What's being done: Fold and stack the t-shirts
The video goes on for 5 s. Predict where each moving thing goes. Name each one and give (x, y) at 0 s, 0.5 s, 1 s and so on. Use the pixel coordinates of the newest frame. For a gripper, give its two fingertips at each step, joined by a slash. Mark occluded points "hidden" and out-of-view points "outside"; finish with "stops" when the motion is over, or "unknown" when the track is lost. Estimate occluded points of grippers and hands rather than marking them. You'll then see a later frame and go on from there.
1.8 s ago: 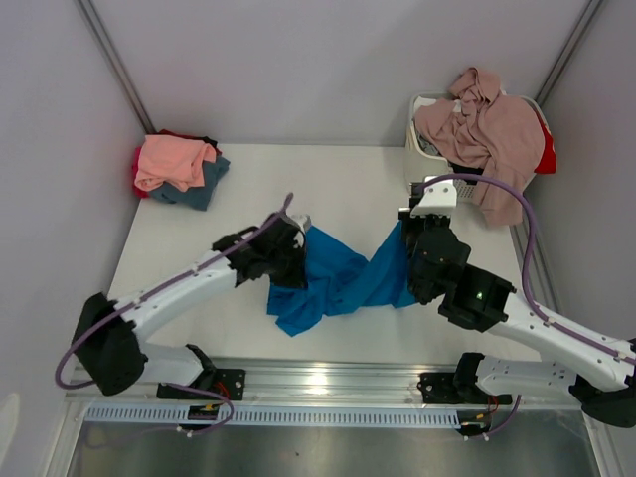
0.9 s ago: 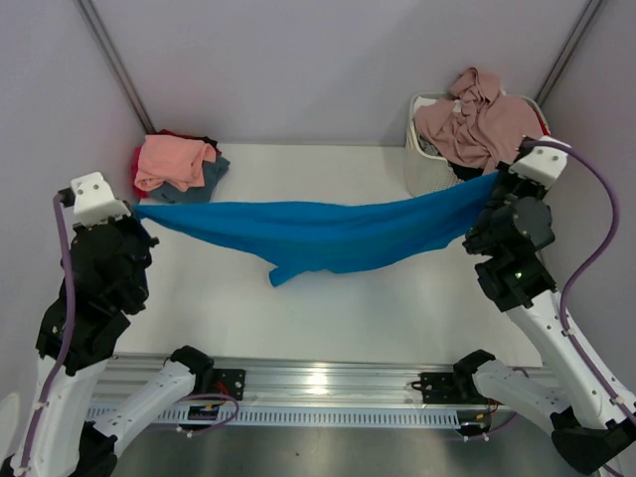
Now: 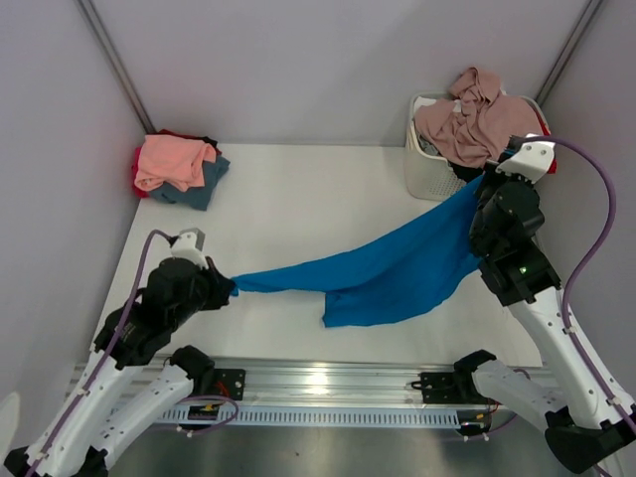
blue t-shirt: (393, 272) (389, 279) (388, 281) (388, 281) (388, 281) (371, 258) (338, 226) (332, 262) (324, 288) (312, 295) (308, 297)
robot's left gripper: (234, 284)/(234, 284) (238, 326)/(263, 325) (276, 265)/(307, 268) (315, 253)/(337, 259) (319, 269)/(334, 274) (315, 247)/(315, 247) (204, 200)/(204, 200) (238, 290)/(238, 290) (241, 310)/(270, 310) (256, 323)/(287, 322) (250, 332)/(283, 325)
robot's right gripper: (507, 162)/(507, 162) (499, 158)/(499, 158) (493, 159)/(493, 159) (487, 163)/(487, 163) (484, 163)/(484, 163) (476, 166)/(476, 166) (469, 171)/(469, 171) (455, 174)/(455, 174) (444, 180)/(444, 180) (418, 209)/(418, 209) (416, 244)/(416, 244)

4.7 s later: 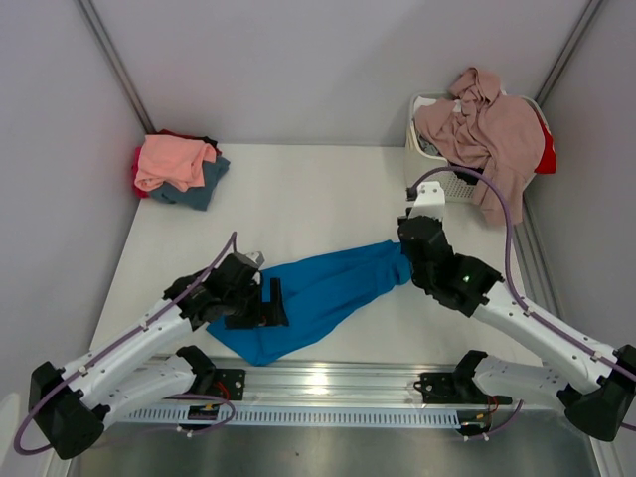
blue t-shirt: (308, 297) (308, 297) (310, 295) (311, 292) (309, 292) (309, 283) (298, 243) (298, 202) (298, 166) (311, 200) (329, 213)
robot's left gripper: (254, 326)/(286, 323) (249, 332)/(282, 324) (258, 324)/(284, 314) (261, 307)/(285, 298) (268, 311)/(278, 308) (273, 290)/(273, 290) (201, 232)/(201, 232) (198, 189)/(198, 189) (116, 135)/(116, 135) (136, 169)/(136, 169) (234, 147)/(234, 147)
robot's right gripper: (415, 223)/(415, 223) (414, 249)/(414, 249) (412, 251)/(412, 251) (412, 250)/(412, 250) (411, 249)/(411, 249) (412, 249)/(412, 249) (412, 249)/(412, 249) (453, 164)/(453, 164) (485, 77)/(485, 77) (529, 92)/(529, 92) (427, 105)/(427, 105)

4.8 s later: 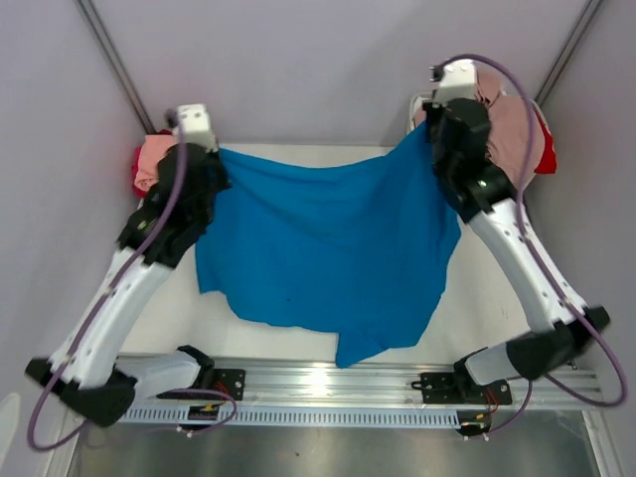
blue t-shirt: (333, 243) (323, 160) (327, 230) (324, 279) (316, 290) stops
robot's left gripper: (211, 157)/(211, 157) (205, 121)/(205, 121) (185, 231)/(185, 231) (194, 280)/(194, 280) (198, 302)/(216, 293) (212, 304)/(233, 293) (197, 292)/(218, 279) (187, 302)/(205, 286) (193, 309)/(203, 298) (185, 301)/(189, 295) (186, 294)/(191, 286)
robot's right gripper: (446, 107)/(446, 107) (424, 88)/(424, 88) (457, 201)/(457, 201) (438, 245)/(438, 245) (431, 249)/(431, 249) (421, 251)/(421, 251) (422, 255)/(422, 255) (437, 261)/(437, 261) (445, 262)/(445, 262) (437, 262)/(451, 263) (410, 248)/(445, 249)

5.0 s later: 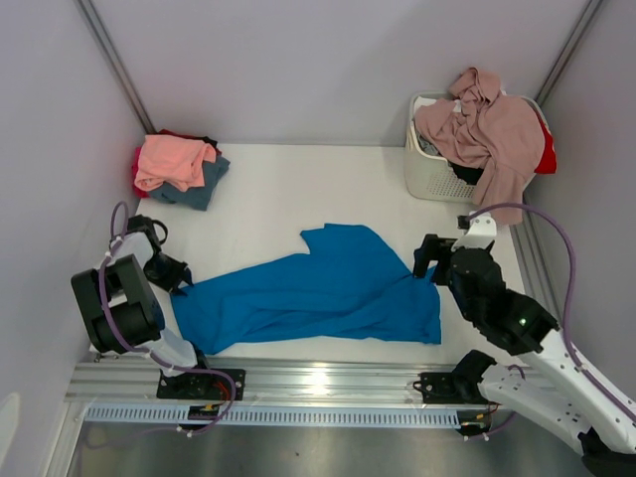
blue t-shirt: (314, 292) (314, 292) (314, 292) (314, 292) (314, 292) (314, 292) (315, 292) (317, 290) (327, 281) (373, 240) (376, 237)
robot's left gripper: (186, 294)/(191, 287) (189, 291)/(192, 286) (192, 289)/(193, 286) (194, 285)/(194, 285) (203, 280)/(203, 280) (186, 292)/(199, 276) (177, 304)/(192, 289) (195, 291)/(195, 291) (201, 228)/(201, 228) (222, 226)/(227, 223) (249, 208)/(258, 203)
robot's right gripper: (416, 250)/(451, 252) (392, 233)/(421, 239) (357, 221)/(381, 225) (353, 228)/(370, 231) (356, 234)/(356, 234) (360, 230)/(360, 230) (363, 227)/(363, 227) (363, 222)/(363, 222) (376, 208)/(376, 208) (431, 190)/(431, 190) (408, 199)/(408, 199)

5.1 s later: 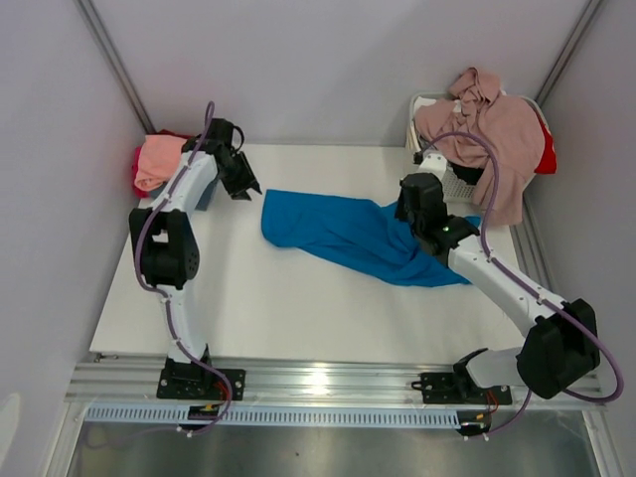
blue t-shirt: (376, 237) (366, 244) (356, 251) (348, 262) (344, 279) (341, 290) (340, 290) (340, 290) (341, 289) (342, 288) (344, 270)
robot's left gripper: (252, 199)/(261, 193) (267, 207)/(276, 201) (276, 227)/(284, 223) (277, 288)/(286, 287) (267, 292)/(282, 289) (234, 308)/(264, 293) (234, 298)/(260, 278) (224, 294)/(243, 277) (236, 283)/(250, 274) (243, 279)/(243, 279) (236, 230)/(236, 230)
robot's right gripper: (404, 199)/(404, 199) (388, 206)/(388, 206) (382, 219)/(382, 219) (391, 221)/(391, 221) (391, 223)/(391, 223) (391, 224)/(391, 224) (393, 228)/(393, 228) (393, 229)/(393, 229) (394, 229)/(394, 229) (398, 227)/(398, 227) (401, 222)/(401, 222)

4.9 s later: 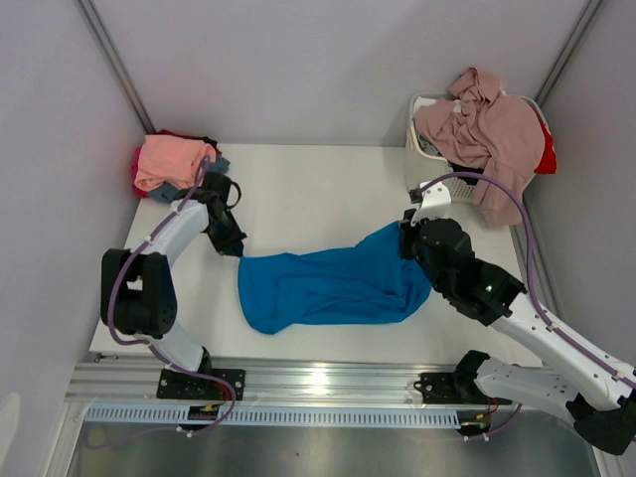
blue t-shirt: (340, 281) (354, 244) (391, 242) (438, 269) (459, 281) stops
robot's left gripper: (241, 255)/(241, 255) (218, 168)/(218, 168) (172, 197)/(172, 197) (212, 210)/(216, 209) (321, 263)/(334, 259) (389, 306)/(397, 290) (420, 285)/(434, 281) (394, 300)/(408, 300) (406, 305)/(417, 307) (394, 297)/(406, 300) (407, 294)/(417, 298)
robot's right gripper: (400, 224)/(400, 224) (422, 197)/(422, 197) (542, 164)/(542, 164) (513, 164)/(513, 164) (505, 180)/(505, 180) (499, 195)/(499, 195) (488, 201)/(488, 201) (489, 202)/(489, 202) (489, 207)/(489, 207) stops

